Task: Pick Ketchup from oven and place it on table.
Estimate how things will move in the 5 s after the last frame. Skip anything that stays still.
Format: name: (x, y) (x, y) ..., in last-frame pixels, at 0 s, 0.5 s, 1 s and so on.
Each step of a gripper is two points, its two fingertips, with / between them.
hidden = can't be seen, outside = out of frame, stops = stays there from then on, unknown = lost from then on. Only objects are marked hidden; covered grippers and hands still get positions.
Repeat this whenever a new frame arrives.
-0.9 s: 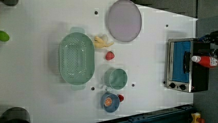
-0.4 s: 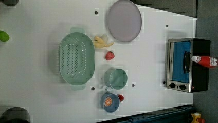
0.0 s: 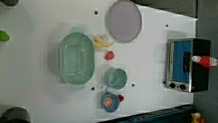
red ketchup bottle: (206, 61) (206, 61) (206, 61) (206, 61) (206, 61) (207, 61) (207, 60) (212, 54) (217, 36) (194, 42) (170, 54)
black robot gripper: outside outside outside (211, 55)/(211, 69) (209, 53)/(209, 69) (209, 57)/(209, 69) (209, 55)/(209, 67) (215, 49)/(214, 61) outside (194, 33)/(199, 47) (170, 46)/(175, 59)

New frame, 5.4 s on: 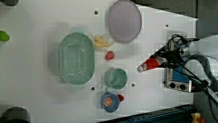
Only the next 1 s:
red ketchup bottle: (153, 63) (147, 64) (142, 65)

